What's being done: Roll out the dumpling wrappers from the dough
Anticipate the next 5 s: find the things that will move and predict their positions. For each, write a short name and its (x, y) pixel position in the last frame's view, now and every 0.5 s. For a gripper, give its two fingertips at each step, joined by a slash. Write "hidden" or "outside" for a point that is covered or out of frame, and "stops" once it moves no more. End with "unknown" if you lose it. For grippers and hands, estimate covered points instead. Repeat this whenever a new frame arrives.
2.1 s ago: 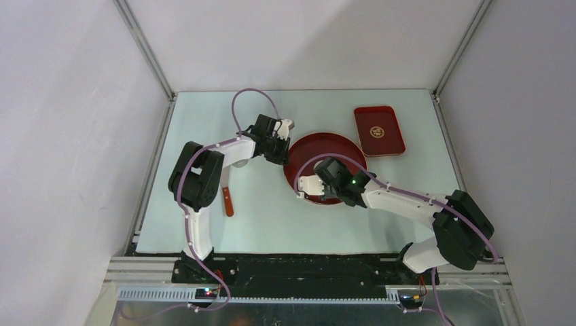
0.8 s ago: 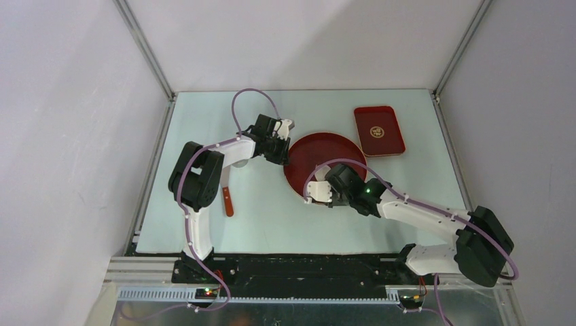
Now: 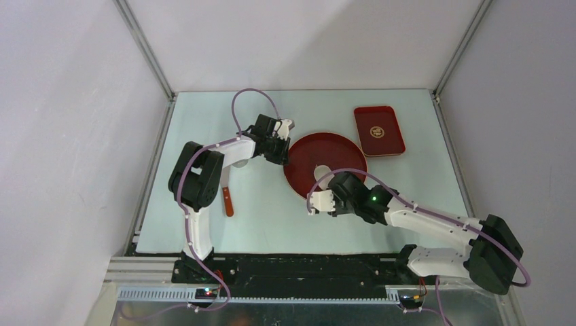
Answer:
wooden dough roller: hidden (338, 157) (334, 164) (329, 169) hidden hidden hidden hidden hidden (330, 180) (333, 183)
robot's right gripper: (346, 200)/(346, 192) (342, 166)/(343, 158) (335, 180)/(335, 172) (333, 172)/(333, 165) (333, 169)/(334, 162) (336, 175)/(337, 168) (338, 181)/(338, 174) (339, 180)/(339, 172) (335, 175)/(335, 167) (338, 185)/(338, 177) (340, 188)/(340, 181)

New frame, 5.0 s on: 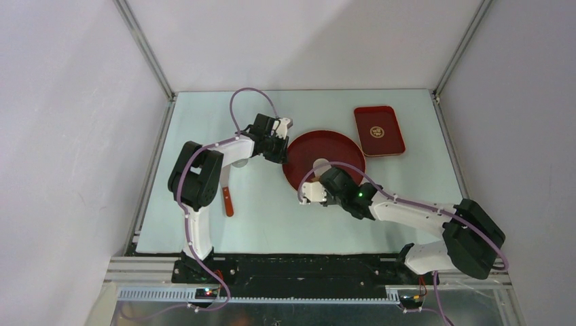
wooden dough roller: (333, 184) (336, 187) (338, 191) (368, 156) hidden hidden (399, 175) stops
metal ring cutter: (239, 159) (239, 159) (239, 159) (239, 159) (239, 159) (239, 159) (239, 159) (239, 159) (238, 158) (237, 157) (248, 136)
robot's left gripper: (285, 161)/(287, 162) (285, 161)/(287, 162) (285, 161)/(287, 162) (284, 161)/(289, 163) (281, 157)/(296, 163) (256, 138)/(276, 144) (233, 143)/(254, 151) (226, 156)/(246, 163) (227, 153)/(246, 160) (228, 153)/(244, 159) (237, 135)/(253, 141)
robot's right gripper: (340, 189)/(340, 181) (342, 192)/(342, 185) (345, 195)/(345, 187) (379, 165)/(383, 157) (408, 202)/(412, 196) (402, 201)/(410, 190) (378, 191)/(396, 168) (366, 195)/(384, 172) stops

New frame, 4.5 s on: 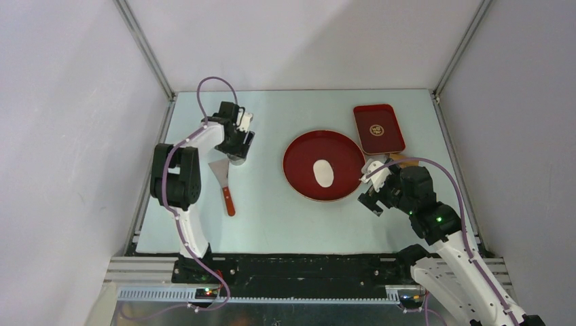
metal ring cutter: (237, 157) (249, 134) hidden (324, 172) stops
robot's left gripper: (228, 153)/(244, 158) (244, 131)/(260, 138) (311, 149)/(322, 162) (319, 167)/(328, 181) stops
robot's right gripper: (365, 196)/(382, 173) (367, 192)/(386, 171) (380, 178)/(404, 162) (380, 179)/(404, 162) (379, 179)/(403, 162) (378, 179)/(402, 162) (377, 179)/(401, 162) stops

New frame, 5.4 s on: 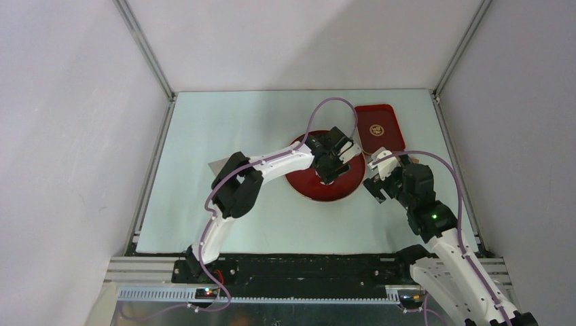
robot's left gripper: (322, 168)/(331, 182) (321, 167)/(331, 181) (320, 166)/(331, 181) (317, 166)/(329, 183) (313, 151)/(328, 169) (278, 134)/(298, 140) (254, 149)/(276, 151) stops
robot's right gripper: (374, 182)/(396, 164) (373, 182)/(395, 164) (372, 183)/(394, 165) (372, 184)/(394, 166) (361, 181)/(381, 164) (330, 158)/(349, 143) (315, 170)/(335, 158) (319, 176)/(338, 164) (319, 174)/(332, 165) stops

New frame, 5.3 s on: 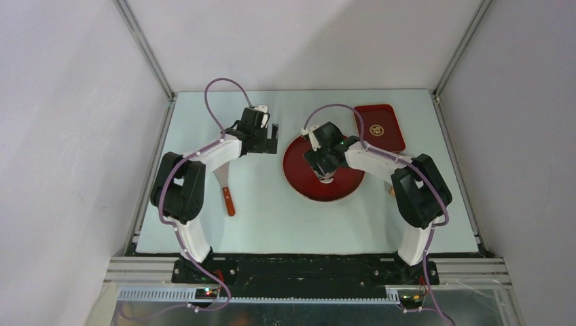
metal ring cutter: (325, 170) (326, 168) (328, 165) (328, 163) (328, 162) (328, 162) (329, 161) (330, 160) (332, 161) stops
robot's left gripper: (252, 147)/(274, 148) (250, 147)/(272, 150) (250, 147)/(273, 150) (265, 150)/(288, 155) (269, 155)/(288, 160) (271, 160)/(288, 164) (283, 161)/(286, 162) stops
robot's right gripper: (319, 174)/(332, 163) (320, 173)/(330, 160) (324, 169)/(331, 155) (322, 166)/(332, 153) (322, 166)/(332, 154) (322, 165)/(333, 154) (322, 166)/(333, 154) (324, 166)/(335, 154) stops

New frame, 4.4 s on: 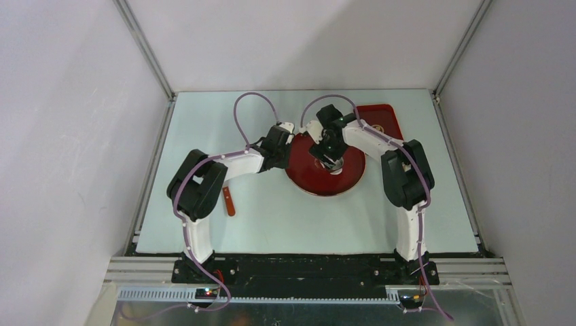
white dough: (334, 164) (334, 164) (330, 163) (326, 162) stops
metal ring cutter: (335, 163) (335, 163) (330, 162) (326, 161) stops
robot's right gripper: (330, 169)/(339, 157) (328, 170)/(337, 157) (323, 168)/(333, 156) (316, 163)/(327, 152) (313, 161)/(326, 150) (311, 163)/(326, 151) (311, 168)/(329, 153) (317, 172)/(336, 159) (309, 165)/(328, 155) (313, 165)/(328, 158) (319, 167)/(329, 157)

